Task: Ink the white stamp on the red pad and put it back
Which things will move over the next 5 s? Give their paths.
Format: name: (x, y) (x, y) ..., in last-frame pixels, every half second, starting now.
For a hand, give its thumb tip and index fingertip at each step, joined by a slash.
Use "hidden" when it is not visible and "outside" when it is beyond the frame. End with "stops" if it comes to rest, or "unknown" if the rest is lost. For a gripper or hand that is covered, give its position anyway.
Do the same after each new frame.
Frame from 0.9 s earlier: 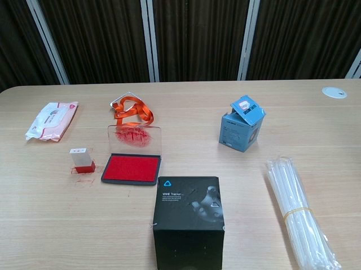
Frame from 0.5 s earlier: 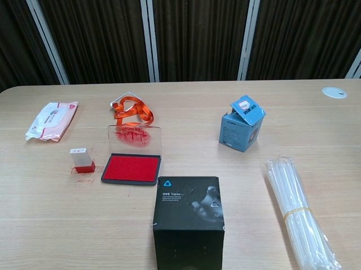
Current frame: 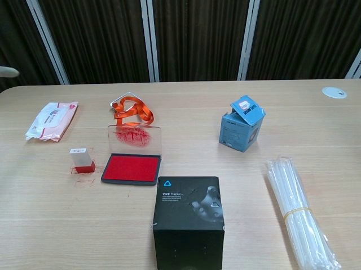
white stamp with red base: (82, 160) (82, 160) (82, 160) (82, 160) (82, 160) (82, 161) (85, 157) (109, 147) (124, 152) (128, 158) (129, 160)
five-fingered robot hand: (0, 132)/(19, 73) (62, 156)/(76, 122) (69, 159)/(78, 135) (76, 159)/(82, 143) (80, 160)/(83, 148) (81, 159)/(82, 150) (85, 155)/(85, 146) (107, 144)/(108, 135) (124, 149)/(124, 139) (129, 156)/(128, 147) (130, 160)/(129, 150)

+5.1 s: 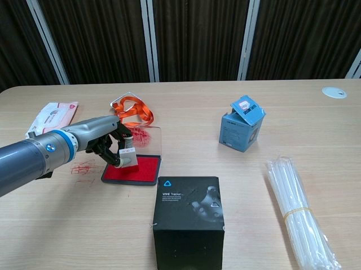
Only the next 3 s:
white stamp with red base: (129, 160) (126, 147) (90, 148) (81, 157) (82, 164) stops
five-fingered robot hand: (130, 160)/(129, 150) (125, 146)/(124, 136) (89, 147)/(88, 136) (79, 156)/(79, 146) (78, 161)/(81, 152) (77, 168)/(89, 144) (46, 141)/(61, 84)

